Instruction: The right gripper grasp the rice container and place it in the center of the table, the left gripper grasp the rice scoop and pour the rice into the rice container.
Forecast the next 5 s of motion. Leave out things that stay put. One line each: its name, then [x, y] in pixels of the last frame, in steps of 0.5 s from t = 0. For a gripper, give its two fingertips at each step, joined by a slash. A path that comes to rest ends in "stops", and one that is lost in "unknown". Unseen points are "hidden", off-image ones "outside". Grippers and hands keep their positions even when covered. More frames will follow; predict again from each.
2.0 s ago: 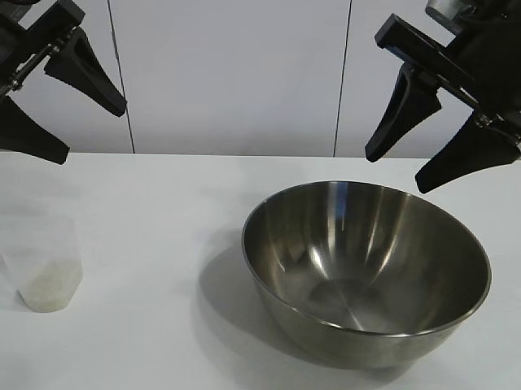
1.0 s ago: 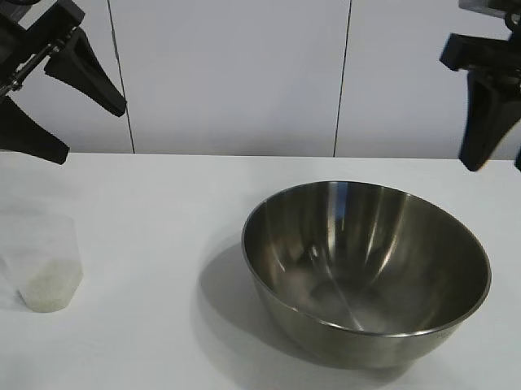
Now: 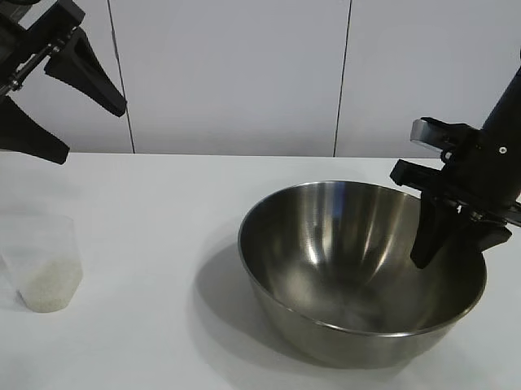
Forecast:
stainless steel bowl: [362, 273] [331, 224] [269, 214] [223, 256] [217, 268] stops
right gripper: [418, 264]/[448, 259] [408, 234]/[426, 232] [363, 219]/[378, 215] [321, 261]/[335, 256] [310, 267]/[329, 267] [301, 260]/[354, 269] [319, 219]/[377, 233] outside outside outside outside

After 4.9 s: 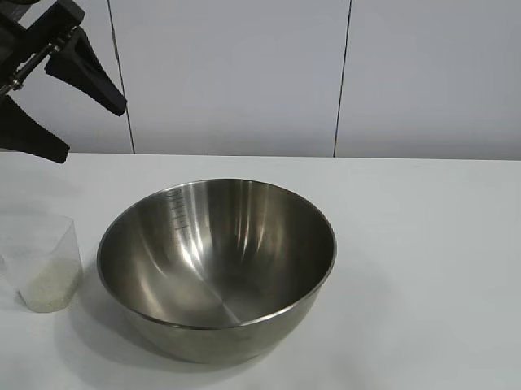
left gripper: [123, 110]/[64, 158] [123, 110]/[64, 158] [123, 110]/[64, 158] [123, 110]/[64, 157] [69, 49]/[12, 65] outside outside outside outside outside outside

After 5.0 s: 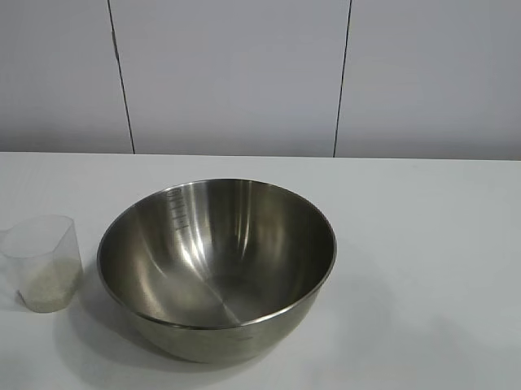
clear plastic rice scoop: [42, 262] [42, 262] [42, 262] [42, 262] [41, 261] [40, 261] [41, 260] [42, 259] [46, 259] [59, 261] [69, 261]
left gripper: outside outside outside [8, 271]/[8, 285] [13, 257]/[8, 273] [16, 253]/[7, 270] [17, 249]/[10, 264] [19, 243]/[14, 256] [23, 239]/[20, 251] [34, 240]/[30, 251] [43, 237]/[39, 249]

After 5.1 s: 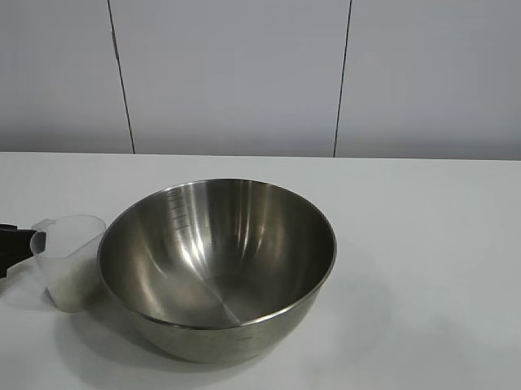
clear plastic rice scoop: [71, 262] [81, 266] [81, 266] [81, 266] [81, 266] [80, 265] [75, 264] [71, 263] [67, 255] [63, 233] [37, 135]
left gripper: [45, 236]/[41, 249] [54, 242]/[50, 255] [56, 244]/[52, 258] [59, 250]/[53, 263] [63, 261]/[57, 275] [65, 253]/[58, 268] [63, 248]/[58, 260] [60, 241]/[55, 254] [54, 230]/[50, 242] [44, 216]/[39, 228] [6, 111]/[5, 121]

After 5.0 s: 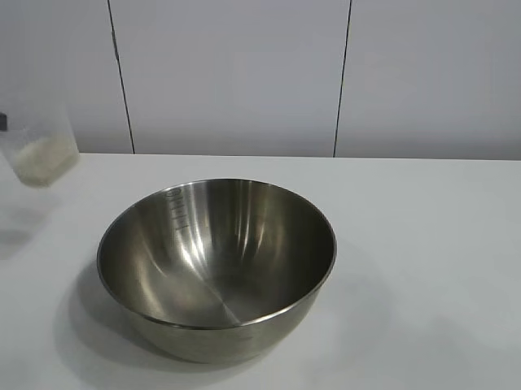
clear plastic rice scoop: [37, 140] [45, 89] [95, 117] [157, 148] [171, 157] [168, 178] [172, 169] [164, 148] [127, 80] [82, 28] [79, 43]
left gripper: [7, 118]/[5, 128] [11, 42]/[8, 57] [72, 69]/[65, 83] [136, 99]/[130, 109] [156, 111]/[149, 121] [167, 126]/[161, 138] [183, 108]/[177, 122] [176, 86]/[169, 101] [129, 31]/[124, 43] [106, 6]/[113, 19] [73, 26]/[87, 36]

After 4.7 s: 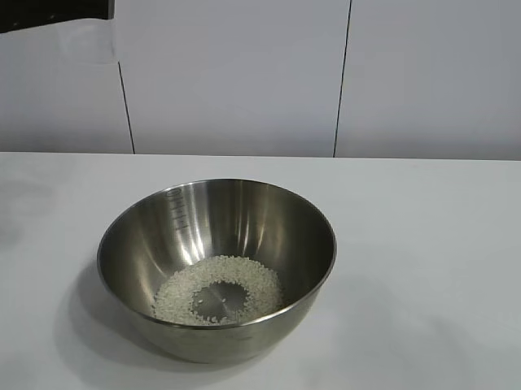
clear plastic rice scoop: [85, 23] [73, 59] [43, 110] [47, 184] [51, 241] [52, 247] [56, 252] stops
left gripper: [104, 0]/[112, 8] [49, 47]/[68, 57] [2, 107]/[11, 115] [9, 175]/[30, 192] [16, 227]/[45, 251] [21, 231]/[44, 253] [23, 237]/[39, 259] outside outside outside outside

